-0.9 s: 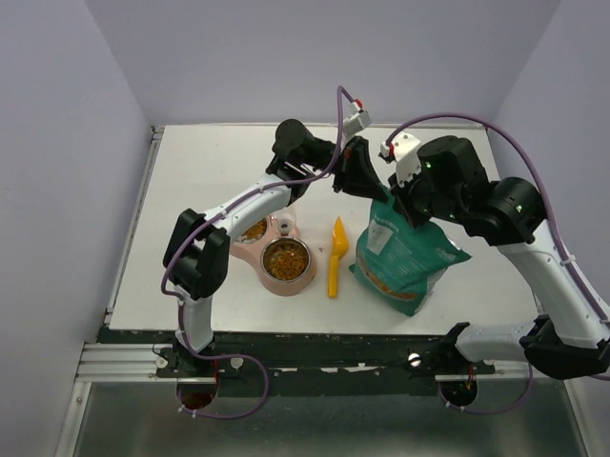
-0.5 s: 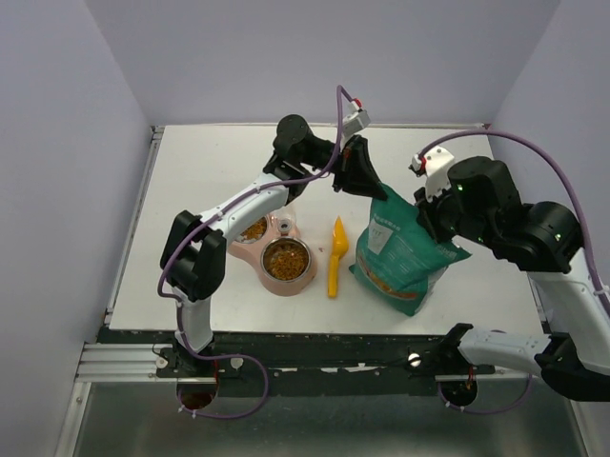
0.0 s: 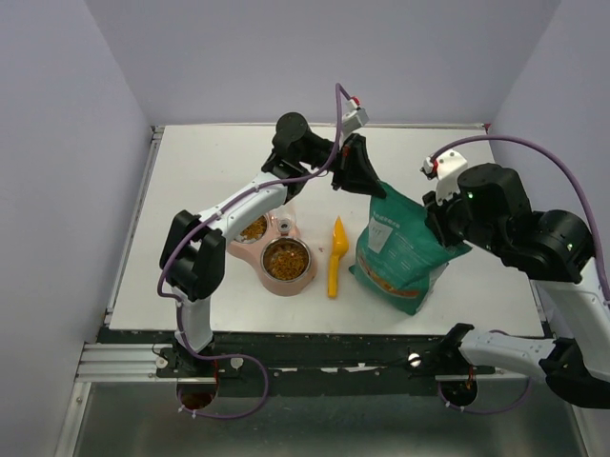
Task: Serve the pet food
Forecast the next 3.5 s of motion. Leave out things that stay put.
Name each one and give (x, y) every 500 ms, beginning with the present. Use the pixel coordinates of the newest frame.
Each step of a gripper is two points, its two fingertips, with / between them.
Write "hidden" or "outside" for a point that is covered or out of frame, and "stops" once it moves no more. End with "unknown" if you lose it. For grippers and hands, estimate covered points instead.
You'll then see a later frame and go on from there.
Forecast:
robot's left gripper: (385, 191)/(385, 191) (384, 187)/(384, 187) (385, 186)/(385, 186) (385, 186)/(385, 186) (385, 185)/(385, 185) (380, 170)/(378, 179) (377, 165)/(376, 176) (336, 110)/(352, 123)
robot's right gripper: (427, 218)/(434, 214) (441, 222)/(447, 219) (450, 224)/(454, 222) (456, 227)/(464, 223) (462, 232)/(480, 225) (447, 236)/(476, 222) (430, 217)/(467, 199) (449, 136)/(497, 143)

